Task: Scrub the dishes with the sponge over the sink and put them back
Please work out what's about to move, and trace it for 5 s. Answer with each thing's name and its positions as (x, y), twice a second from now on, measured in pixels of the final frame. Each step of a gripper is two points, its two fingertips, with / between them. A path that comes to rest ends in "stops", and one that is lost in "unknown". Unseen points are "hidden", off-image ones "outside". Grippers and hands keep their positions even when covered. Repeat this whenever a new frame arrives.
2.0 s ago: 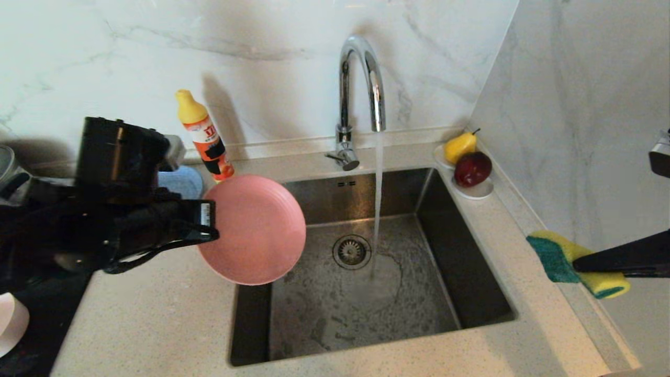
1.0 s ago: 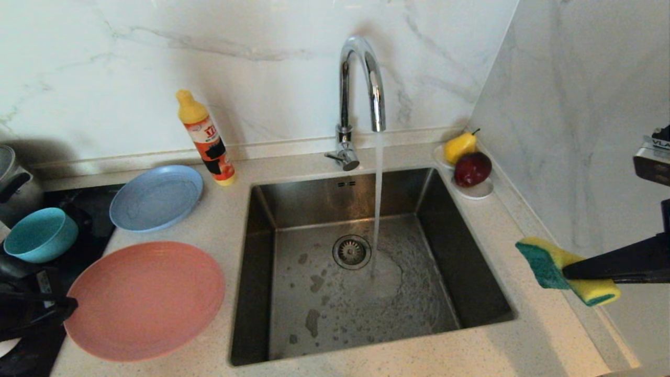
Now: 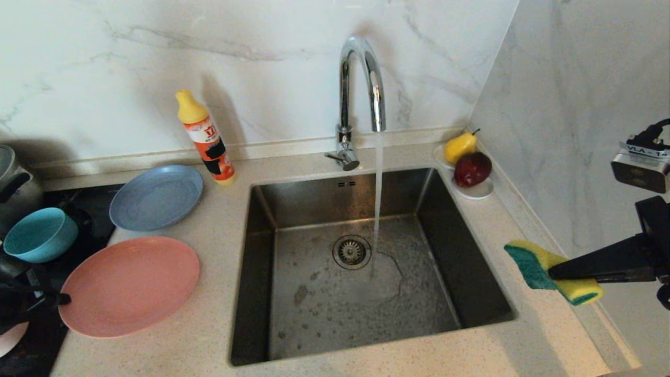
yellow and green sponge: (552, 271) (555, 274) (558, 276) (560, 283) (560, 288) (564, 289) (569, 289) (582, 291) (596, 298) (603, 316) (585, 318)
robot's left gripper: (64, 302)/(65, 301) (52, 310)/(81, 291) (62, 240)/(78, 231) (96, 168)/(97, 168) (2, 191)/(3, 191) outside outside stops
robot's right gripper: (556, 272)/(557, 273) (558, 274)/(558, 274) (562, 278)/(562, 278) (564, 283)/(564, 284) (563, 289)/(563, 290) (569, 290)/(570, 291) (569, 287)/(570, 288) (574, 291)/(574, 291) (606, 307)/(607, 307) (611, 323)/(613, 323) (587, 318)/(588, 318)

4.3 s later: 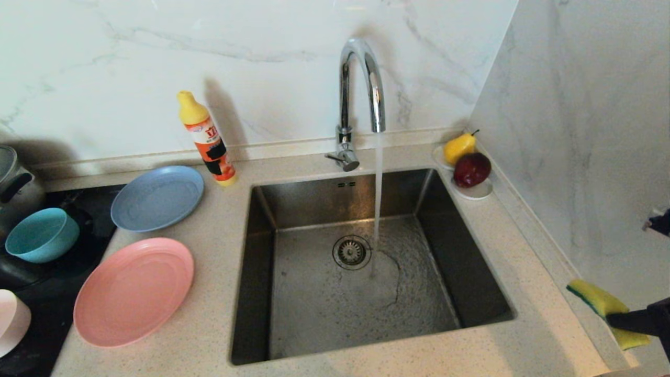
yellow and green sponge: (608, 313) (593, 322) (570, 308) (546, 293) (528, 286) stops
robot's right gripper: (615, 320)/(616, 320) (599, 329)/(600, 328) (562, 310)/(563, 310) (546, 295)/(547, 295) (526, 287)/(527, 287) (524, 285)/(525, 285) (529, 291)/(530, 291) (517, 295)/(542, 289) (512, 292)/(552, 281) (515, 286)/(563, 274) (515, 285)/(566, 272)

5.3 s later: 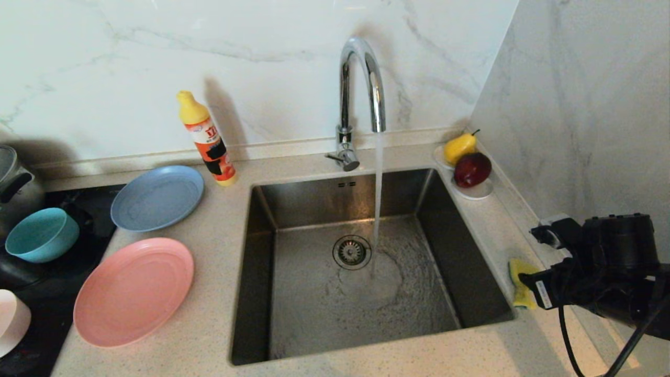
robot's right gripper: (525, 277)/(555, 269) (531, 267)/(532, 267) (520, 278)/(521, 278) (518, 285)/(519, 285) (526, 288)/(526, 287) (532, 288)/(533, 287) (533, 275)/(534, 275) (546, 273)/(547, 273) (538, 270)/(539, 270) (537, 268)/(538, 268) (529, 270)/(530, 270)

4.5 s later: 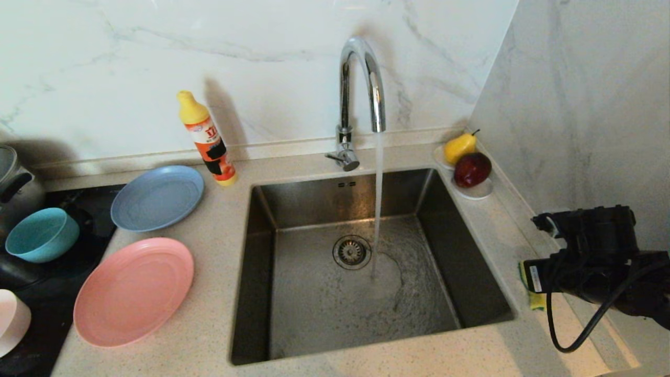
robot's right gripper: (537, 267)/(538, 267) (528, 270)/(529, 270) (523, 266)/(524, 266) (525, 255)/(526, 255) (534, 234)/(535, 234) (583, 217)/(584, 217) outside outside stops

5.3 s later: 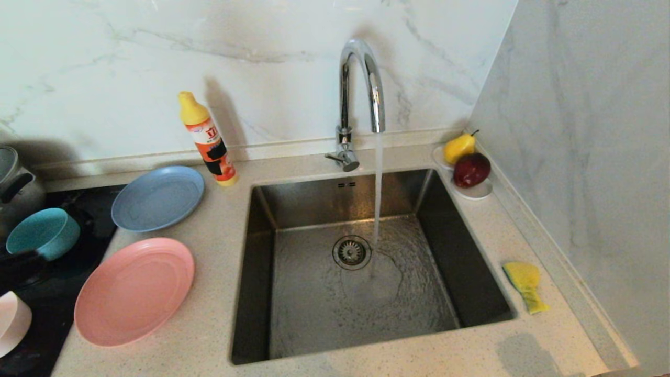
robot's left gripper: (36, 256)/(37, 257) (223, 183)/(223, 183) (305, 195)/(305, 195) (326, 194)/(326, 194) (332, 176)/(332, 176) (334, 168)/(334, 168) (337, 157)/(337, 157) (338, 155)/(338, 155) (327, 151)/(327, 151) (322, 147)/(323, 146) (301, 136)/(301, 136)

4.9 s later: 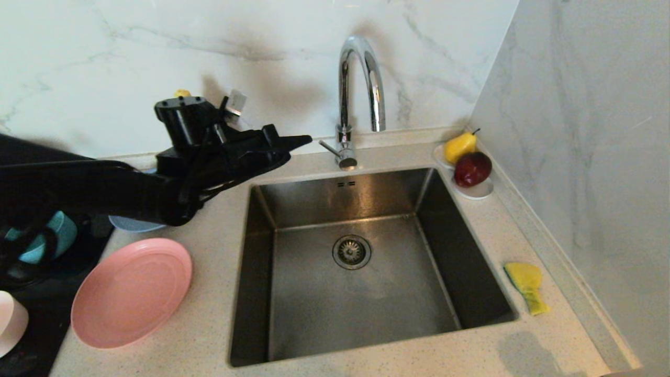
robot's left gripper: (306, 138)/(306, 138) (212, 121)/(212, 121) outside outside outside (45, 178)/(46, 178) (67, 224)/(94, 206) (76, 250)/(116, 221) (79, 258)/(123, 225) (84, 257)/(127, 222) (98, 248)/(138, 213)

